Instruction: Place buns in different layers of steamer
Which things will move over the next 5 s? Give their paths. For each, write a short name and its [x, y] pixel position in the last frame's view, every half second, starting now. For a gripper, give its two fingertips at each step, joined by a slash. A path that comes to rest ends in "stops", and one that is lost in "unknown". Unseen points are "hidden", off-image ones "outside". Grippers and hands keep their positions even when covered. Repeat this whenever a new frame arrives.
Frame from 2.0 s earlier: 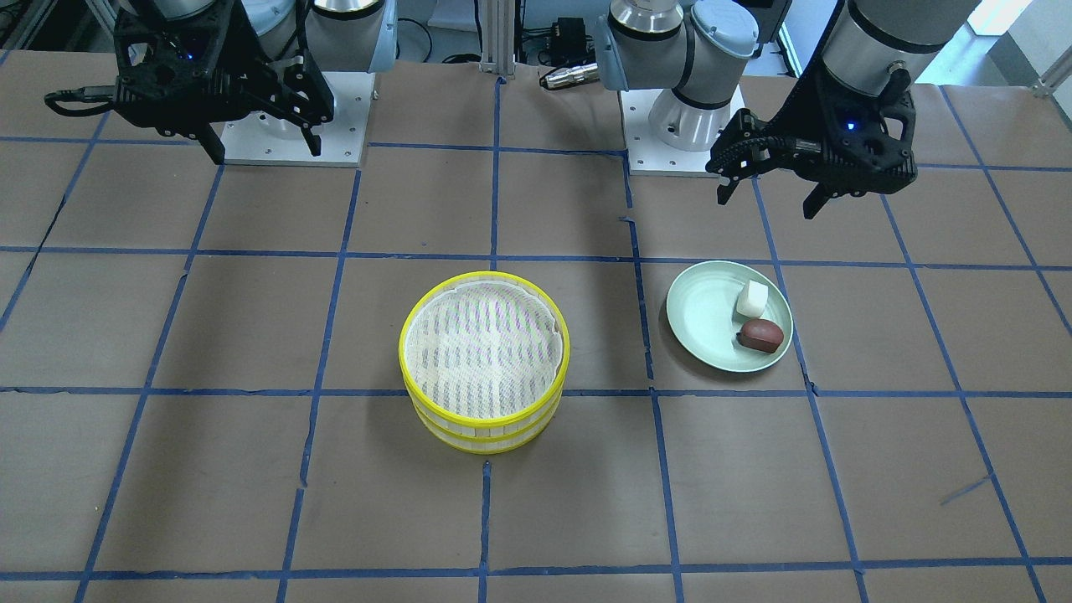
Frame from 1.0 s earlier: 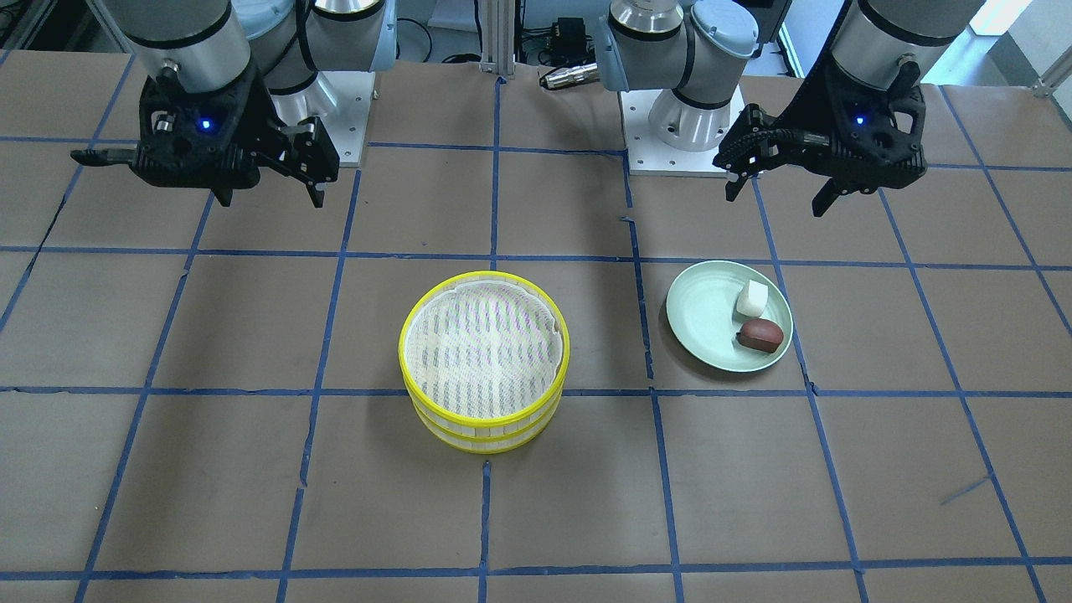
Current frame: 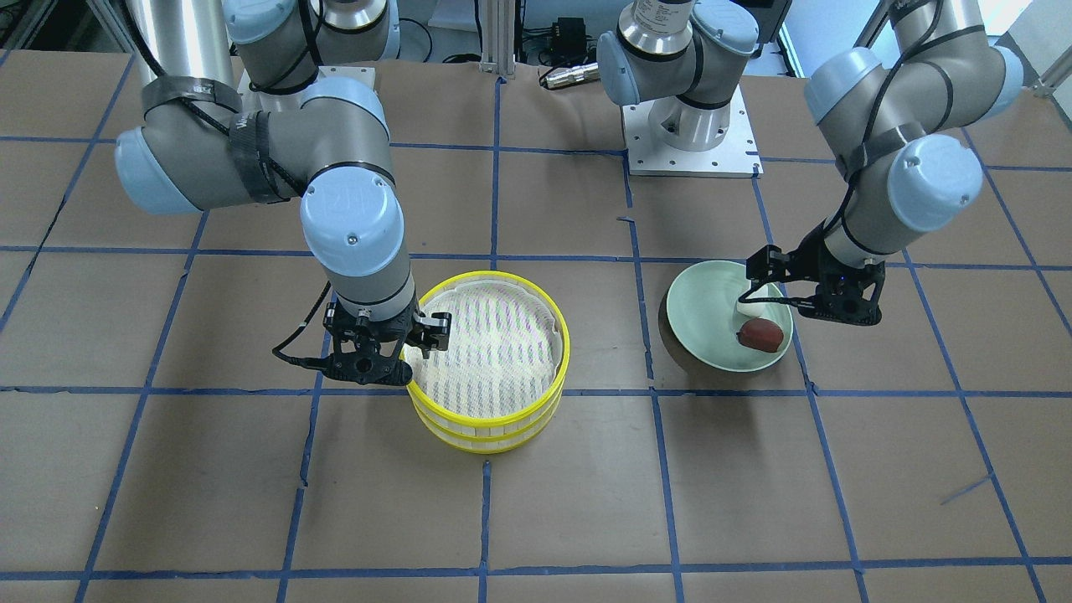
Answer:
yellow-rimmed steamer layer: [484, 355] [481, 355] [447, 354] [337, 350] [226, 346] [164, 342] [167, 338] [171, 335] [239, 339] [354, 349] [425, 354]
white bun: [752, 298] [753, 302] [737, 309] [680, 324] [622, 338] [571, 346] [528, 345] [484, 344] hidden hidden hidden
brown bun: [760, 335] [760, 335] [760, 337] [757, 343] [754, 348] stops
robot's left gripper: [814, 291]/[756, 283] [781, 299]/[729, 290] [765, 292]/[726, 290] [764, 305]/[757, 304] [670, 318]/[665, 318] [531, 353]/[526, 354] [508, 359]/[475, 360] [578, 369]/[512, 367] [729, 374]/[665, 367] [800, 365]/[744, 356] [778, 353]/[732, 346]
robot's right gripper: [423, 349]/[370, 345] [407, 346]/[392, 344] [388, 345]/[383, 345] [273, 341]/[267, 340] [113, 340]/[106, 340] [62, 340]/[55, 340] [55, 340]/[47, 341] [54, 335]/[47, 335] [142, 326]/[135, 326] [287, 327]/[281, 326] [386, 332]/[381, 331]

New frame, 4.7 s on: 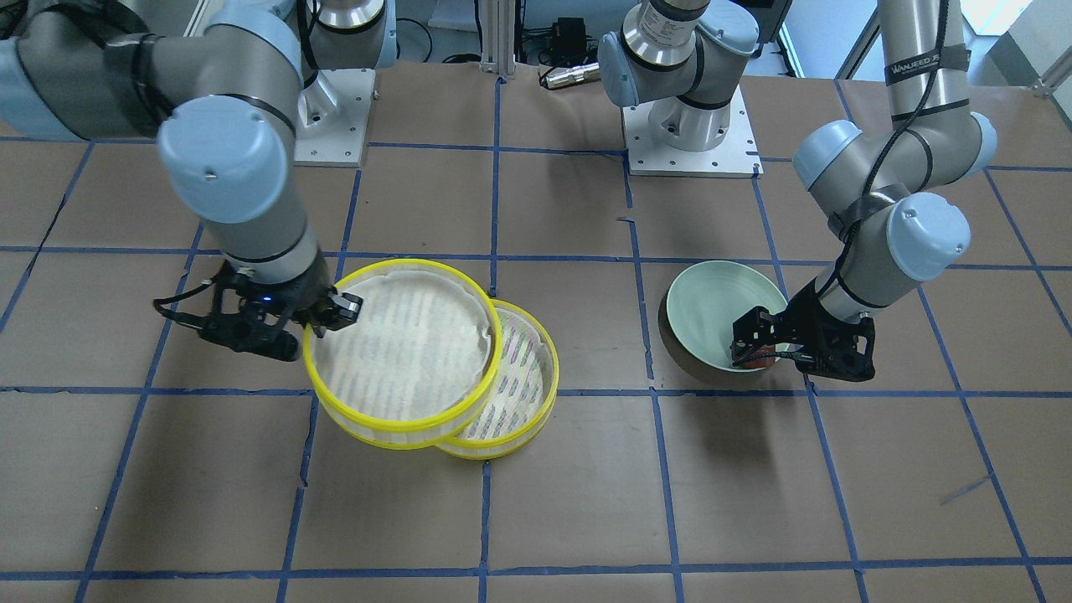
yellow-rimmed steamer layer: [404, 353] [441, 354] [477, 355] stops
brown bun: [752, 352] [758, 359] [764, 367] [742, 340] [740, 334] [742, 331] [740, 330] [667, 331] [593, 332] [529, 335] [529, 349]
robot's left gripper: [789, 357]/[736, 348] [772, 353]/[735, 348] [769, 360]/[762, 360] [747, 334]/[740, 333] [749, 329]/[741, 329] [752, 327]/[744, 326] [748, 326]/[741, 325] [705, 321]/[699, 321] [601, 321]/[595, 321] [498, 336]/[490, 337] [508, 333]/[465, 338]
robot's right gripper: [342, 330]/[336, 328] [403, 331]/[398, 330] [397, 335]/[391, 334] [397, 340]/[392, 339] [398, 338]/[392, 337] [401, 337]/[396, 336] [406, 336]/[400, 334] [402, 345]/[348, 336] [303, 304]/[234, 295] [273, 205]/[189, 206] [297, 191]/[207, 199]

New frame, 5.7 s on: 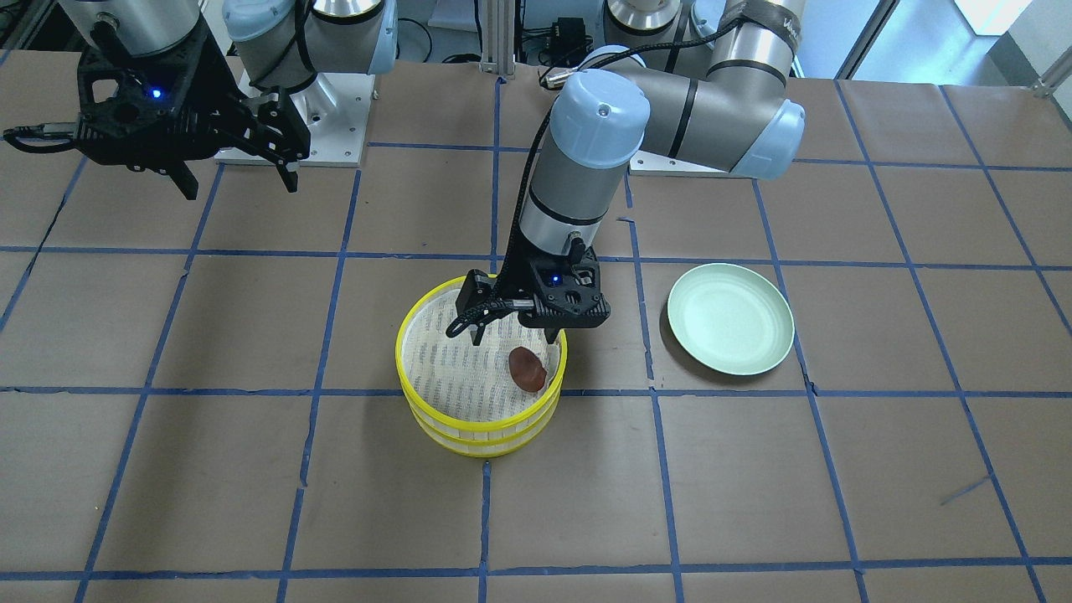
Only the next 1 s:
robot's left gripper: [551, 342]/[483, 342] [662, 350]/[591, 341] [770, 253]/[696, 243]
robot's right gripper: [291, 188]/[200, 194] [285, 184]/[194, 185] [266, 180]/[174, 173]

